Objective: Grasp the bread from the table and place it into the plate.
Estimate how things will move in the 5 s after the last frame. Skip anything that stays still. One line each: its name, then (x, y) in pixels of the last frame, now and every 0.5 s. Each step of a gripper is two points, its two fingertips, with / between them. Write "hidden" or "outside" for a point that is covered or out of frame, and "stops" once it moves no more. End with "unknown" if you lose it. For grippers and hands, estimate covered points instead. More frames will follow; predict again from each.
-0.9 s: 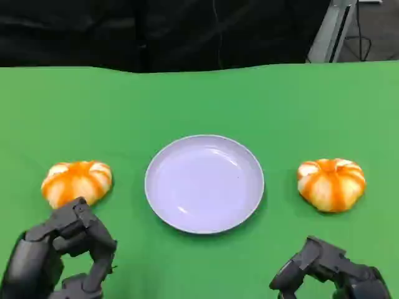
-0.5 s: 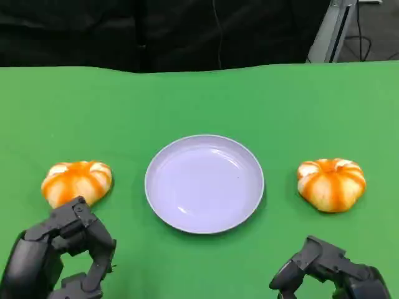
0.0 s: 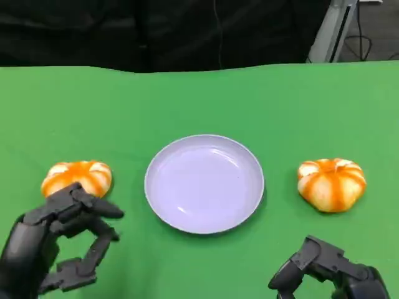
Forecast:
orange-striped bread: (77, 186) (77, 186) (77, 186) (77, 186) (77, 186) (81, 181) (89, 173) (110, 152) (160, 146) (197, 160) (207, 185)
left gripper: (112, 233)/(123, 215) (105, 240)/(112, 167) (95, 223)/(108, 146) (89, 209)/(102, 151) (87, 204)/(97, 161) (91, 201)/(99, 163) (99, 197)/(107, 161) (120, 174)/(128, 139) (166, 166)/(180, 133) (192, 184)/(219, 149) (195, 194)/(230, 140)
right gripper: (281, 291)/(269, 286) (279, 290)/(267, 286) (279, 290)/(267, 286) (279, 292)/(267, 287) (278, 294)/(265, 290) (278, 294)/(265, 290) (278, 292)/(264, 287) (277, 290)/(263, 285) (277, 290)/(263, 285) (276, 292)/(263, 288) (276, 293)/(262, 289)

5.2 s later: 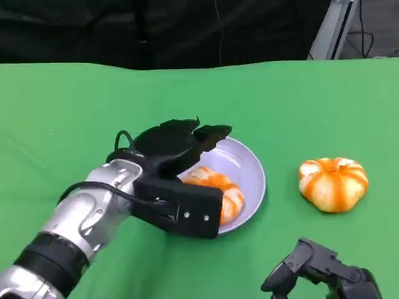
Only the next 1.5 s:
left gripper: (196, 196)/(232, 128) (203, 200)/(221, 119) (171, 195)/(184, 141) (124, 229)/(134, 214)

